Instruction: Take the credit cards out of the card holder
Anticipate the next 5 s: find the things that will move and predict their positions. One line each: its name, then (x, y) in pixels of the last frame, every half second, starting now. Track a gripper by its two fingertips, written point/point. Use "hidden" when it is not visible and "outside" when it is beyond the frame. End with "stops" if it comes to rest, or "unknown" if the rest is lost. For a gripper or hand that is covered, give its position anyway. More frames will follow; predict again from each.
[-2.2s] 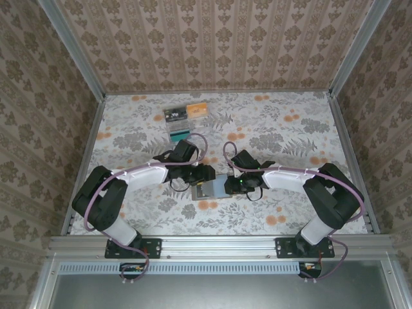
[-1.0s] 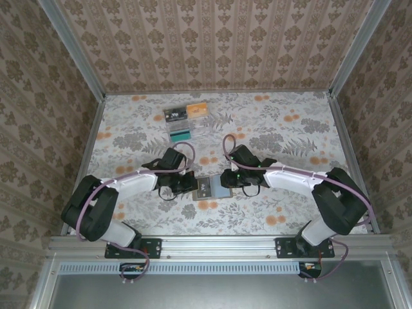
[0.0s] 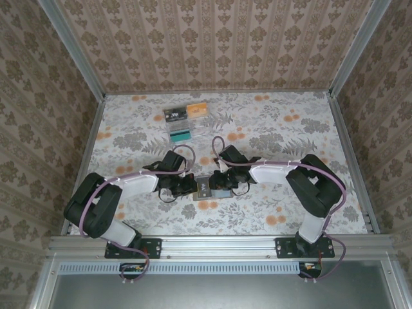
black VIP card: (204, 187) (204, 187) (207, 187) (206, 187) (213, 183) (221, 179) (227, 169) (223, 157) (219, 153) hidden hidden
robot's left gripper: (196, 190)/(196, 190) (197, 190)/(197, 190) (196, 190)/(196, 190) (196, 190)/(197, 190) (196, 190)/(196, 190) (195, 187)/(196, 186) (196, 168)/(202, 165) (207, 155)/(210, 152) (211, 154)/(213, 151) (214, 150)/(214, 150) (199, 141)/(199, 141)
robot's right gripper: (210, 187)/(213, 187) (211, 188)/(211, 188) (214, 187)/(215, 187) (211, 187)/(214, 188) (218, 185)/(218, 185) (226, 179)/(226, 179) (233, 171)/(233, 171) (229, 157)/(229, 157) (225, 155)/(225, 155) (225, 154)/(227, 156) (226, 151)/(237, 157)

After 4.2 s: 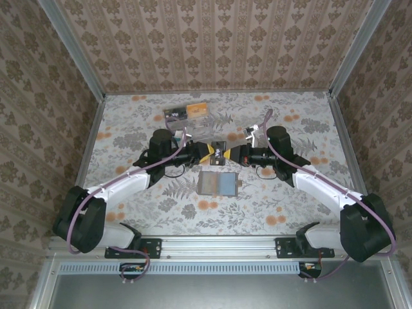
black VIP card: (218, 153) hidden hidden hidden hidden hidden hidden hidden hidden (174, 111) (174, 111)
robot's left gripper: (212, 152)/(213, 151) (211, 151)/(211, 151) (188, 138)/(188, 138) (171, 122)/(171, 122) (174, 119)/(174, 119) (176, 111)/(176, 111) (177, 114)/(177, 114) (176, 112)/(176, 112) (174, 111)/(175, 115) (171, 106)/(174, 112) (170, 104)/(173, 111)
robot's right gripper: (225, 155)/(225, 155) (223, 154)/(231, 159) (227, 150)/(240, 155) (230, 146)/(244, 151) (231, 142)/(244, 147) stops

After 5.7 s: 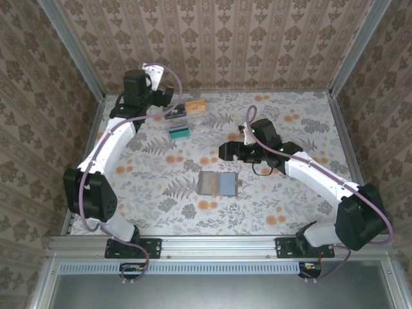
robot's left gripper: (143, 79)/(167, 88) (135, 116)/(156, 110) (154, 148)/(166, 142) (185, 176)/(191, 174) (198, 182)/(202, 181) (200, 184)/(204, 182) (202, 183)/(208, 182) (203, 182)/(216, 177) (203, 181)/(218, 177) (196, 180)/(211, 175) (194, 178)/(195, 177)
robot's right gripper: (219, 153)/(236, 155) (219, 168)/(237, 168) (223, 176)/(238, 175) (230, 187)/(237, 187) (233, 188)/(236, 188) (233, 188)/(236, 188) (233, 188)/(236, 188) (233, 188)/(236, 188) (232, 188)/(237, 188) (234, 180)/(242, 180) (218, 174)/(221, 174)

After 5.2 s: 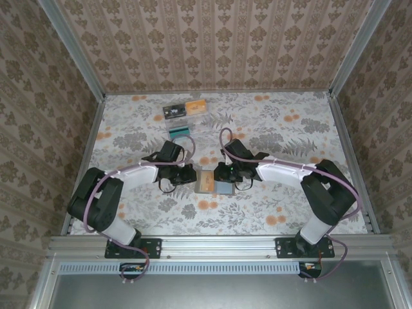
orange card: (207, 181) (207, 181) (207, 182) (207, 182) (211, 183) (213, 183) (215, 182) (222, 182) (228, 177) (222, 166) (220, 161)
robot's left gripper: (195, 179)/(195, 179) (198, 182)/(199, 182) (199, 184)/(200, 184) (199, 184)/(200, 184) (199, 184)/(199, 184) (199, 184)/(199, 184) (199, 184)/(199, 184) (198, 184)/(198, 184) (196, 173)/(203, 170) (207, 156)/(210, 153) (213, 159)/(216, 156)
robot's right gripper: (215, 177)/(218, 178) (214, 179)/(217, 179) (214, 180)/(217, 181) (213, 180)/(215, 181) (217, 182)/(217, 182) (218, 181)/(221, 182) (219, 182)/(219, 182) (229, 181)/(229, 181) (232, 175)/(232, 175) (226, 161)/(227, 161) (225, 159)/(225, 159)

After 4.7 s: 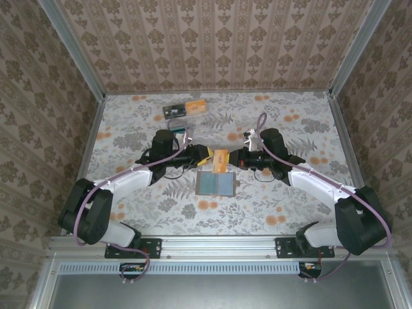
orange card: (220, 161) (220, 160) (219, 158) (218, 157) (208, 151) (194, 133) (199, 119) (200, 112) (198, 110) (196, 107) (196, 107)
robot's left gripper: (210, 157)/(212, 154) (214, 159)/(216, 157) (211, 161)/(213, 158) (213, 158)/(213, 158) (205, 150)/(205, 150) (188, 132)/(188, 132) (189, 119)/(189, 119) (191, 105)/(191, 105) (195, 107)/(195, 107) (196, 107)/(196, 108) (192, 105)/(194, 111)
robot's right gripper: (226, 159)/(226, 159) (225, 159)/(225, 159) (225, 156)/(225, 157) (225, 156)/(226, 157) (226, 153)/(238, 159) (231, 150)/(245, 155) (233, 145)/(248, 150) (233, 142)/(249, 147) (232, 143)/(248, 149) stops

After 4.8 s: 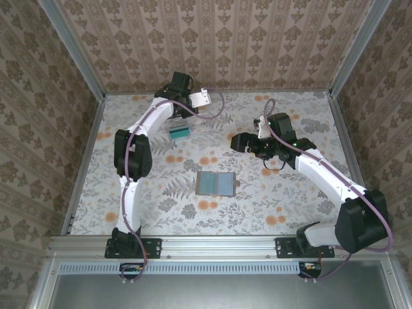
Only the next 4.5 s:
robot's left gripper: (194, 107)/(194, 108) (190, 101)/(193, 109) (188, 96)/(192, 106) (176, 79)/(193, 95) (148, 90)/(172, 93) (167, 155)/(177, 153) (190, 176)/(197, 174) (199, 182)/(204, 180) (200, 184)/(206, 182) (203, 183)/(213, 180)
robot's right gripper: (231, 145)/(247, 150) (230, 144)/(247, 150) (230, 144)/(246, 150) (223, 150)/(240, 153) (218, 168)/(231, 167) (227, 185)/(233, 184) stops

